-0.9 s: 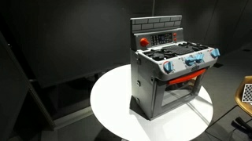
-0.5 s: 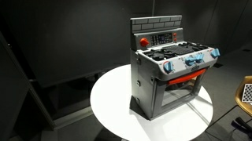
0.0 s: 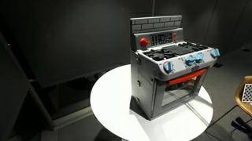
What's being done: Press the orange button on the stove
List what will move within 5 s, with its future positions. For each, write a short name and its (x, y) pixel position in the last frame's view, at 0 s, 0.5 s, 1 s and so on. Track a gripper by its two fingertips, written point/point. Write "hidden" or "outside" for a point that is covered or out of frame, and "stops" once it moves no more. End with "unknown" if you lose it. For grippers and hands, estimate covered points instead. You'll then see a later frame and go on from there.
black robot gripper: outside (245, 22)/(250, 23) (222, 22)/(229, 22) (201, 26)/(211, 26) (197, 27)/(207, 26) (190, 29)/(201, 27) (185, 35)/(196, 33) (181, 35)/(192, 33) (179, 35)/(190, 34) (177, 36)/(188, 35) (181, 34)/(192, 34)

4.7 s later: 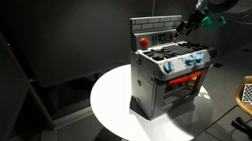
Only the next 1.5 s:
black robot gripper: (176, 36)/(187, 35) (185, 33)/(196, 33) (195, 29)/(205, 30) (218, 20)/(227, 22)

